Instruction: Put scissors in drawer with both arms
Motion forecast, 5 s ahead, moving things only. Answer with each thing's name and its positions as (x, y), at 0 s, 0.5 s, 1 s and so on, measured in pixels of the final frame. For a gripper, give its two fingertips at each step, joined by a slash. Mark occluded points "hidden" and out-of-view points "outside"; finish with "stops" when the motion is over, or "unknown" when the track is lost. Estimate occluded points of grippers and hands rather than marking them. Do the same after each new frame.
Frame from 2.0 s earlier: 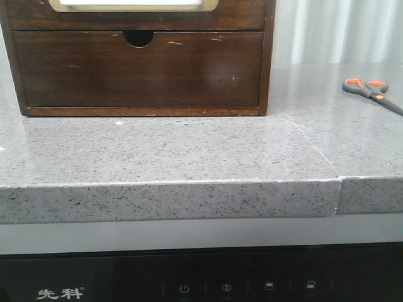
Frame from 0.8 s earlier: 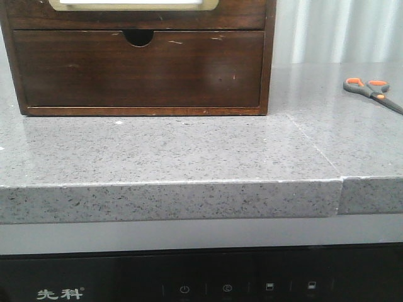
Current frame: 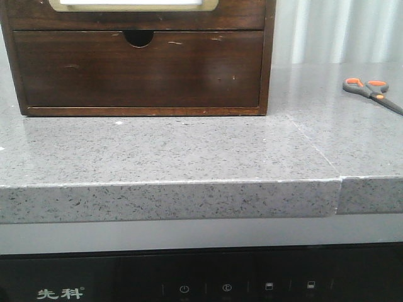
wooden drawer with white handle: (137, 14) (137, 14) (137, 14) (137, 14) (137, 14) (137, 14) (137, 14) (137, 14) (138, 14) (145, 15) (150, 19)
left gripper: outside outside outside outside outside (49, 53)/(45, 48) (76, 36)/(72, 32) (90, 17)/(82, 0) (84, 14)/(78, 0) (44, 12)/(39, 0) (23, 17)/(19, 6)

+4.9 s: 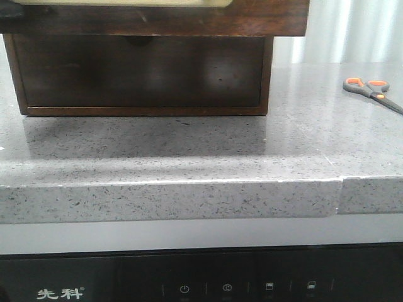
wooden drawer with white handle: (150, 17) (150, 26) stops
grey and orange scissors: (372, 93) (372, 93) (372, 93) (372, 93) (372, 93) (372, 93) (372, 93) (372, 93) (372, 93) (370, 93) (371, 79)
left gripper: (24, 11)/(19, 0) (21, 42)/(20, 32) outside outside outside outside outside outside outside outside outside
right gripper: outside outside outside outside outside outside outside outside (378, 91)/(402, 88) (376, 99)/(393, 97) (380, 88)/(391, 87)

